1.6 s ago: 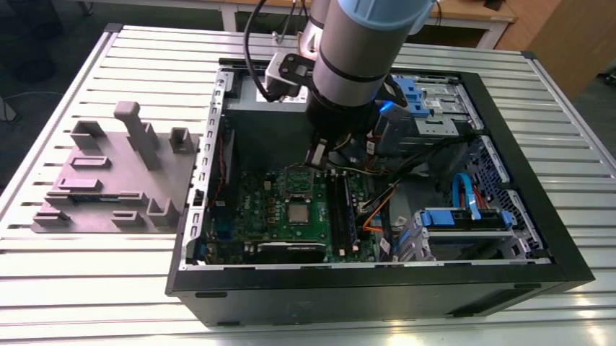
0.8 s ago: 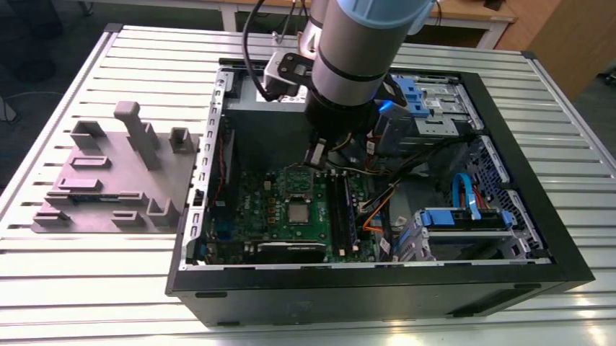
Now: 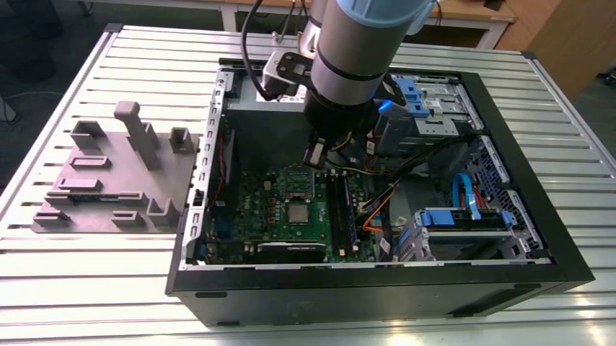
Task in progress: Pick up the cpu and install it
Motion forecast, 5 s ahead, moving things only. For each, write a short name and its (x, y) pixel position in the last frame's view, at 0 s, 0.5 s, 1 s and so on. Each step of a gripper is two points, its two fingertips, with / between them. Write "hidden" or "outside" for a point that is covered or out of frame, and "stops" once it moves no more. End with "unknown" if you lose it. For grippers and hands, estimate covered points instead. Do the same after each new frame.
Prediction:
gripper: (316, 161)/(316, 161) (316, 162)/(316, 162) (316, 165)/(316, 165) (316, 167)/(316, 167) (316, 169)/(316, 169) (316, 170)/(316, 170) (316, 171)/(316, 171) (316, 173)/(316, 173) (316, 175)/(316, 175) stops

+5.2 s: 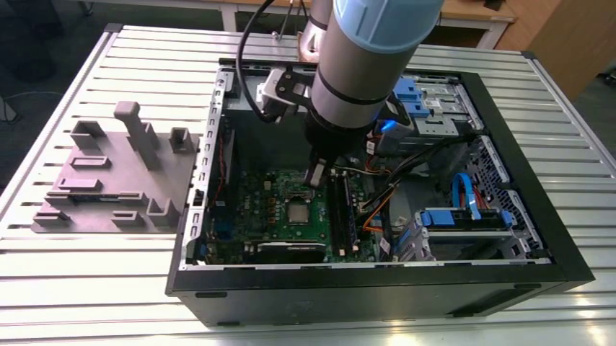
metal CPU socket cover plate: (299, 190) (299, 207) (298, 214) stops
gripper: (317, 178)/(317, 178) (317, 180)/(317, 180) (317, 180)/(317, 180) (317, 181)/(317, 181) (317, 188)/(317, 188) (313, 190)/(313, 190) (311, 193)/(311, 193) (307, 194)/(307, 194) stops

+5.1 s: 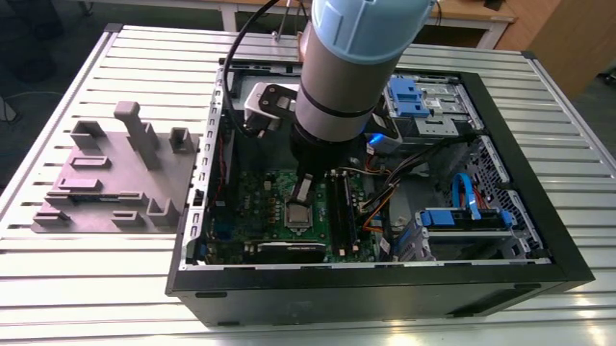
gripper: (306, 194)/(306, 194) (308, 190)/(308, 190) (311, 185)/(311, 185) (313, 180)/(313, 180) (316, 177)/(316, 177) (319, 174)/(319, 174) (323, 172)/(323, 172) (326, 171)/(326, 171) stops

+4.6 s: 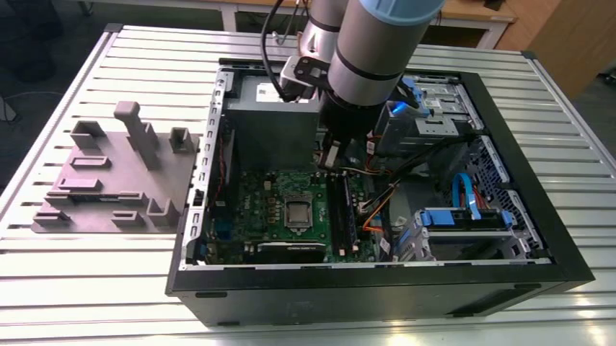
gripper: (327, 167)/(327, 167) (327, 167)/(327, 167) (325, 167)/(325, 167) (324, 168)/(324, 168) (324, 171)/(324, 171) (324, 173)/(324, 173) (322, 175)/(322, 175) (322, 176)/(322, 177) (322, 180)/(322, 180) (322, 184)/(322, 184) (322, 186)/(321, 186)

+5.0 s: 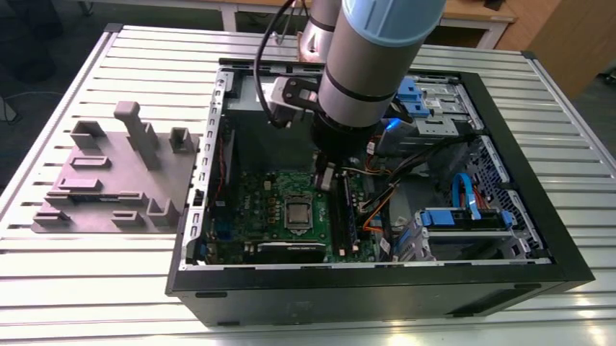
gripper: (322, 186)/(321, 186) (321, 186)/(321, 186) (321, 186)/(321, 187) (321, 186)/(321, 187) (321, 187)/(321, 187) (320, 188)/(320, 188) (320, 190)/(320, 190) (320, 193)/(320, 193) (321, 196)/(320, 196) (320, 199)/(320, 199) (320, 201)/(320, 201)

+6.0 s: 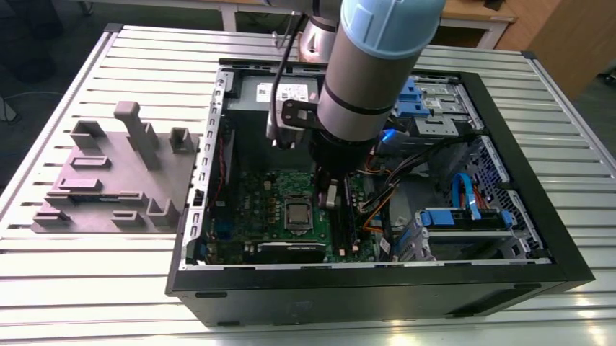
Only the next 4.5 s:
gripper: (320, 206)/(320, 206) (320, 208)/(320, 208) (320, 210)/(320, 210) (320, 213)/(320, 213) (320, 214)/(320, 214) stops

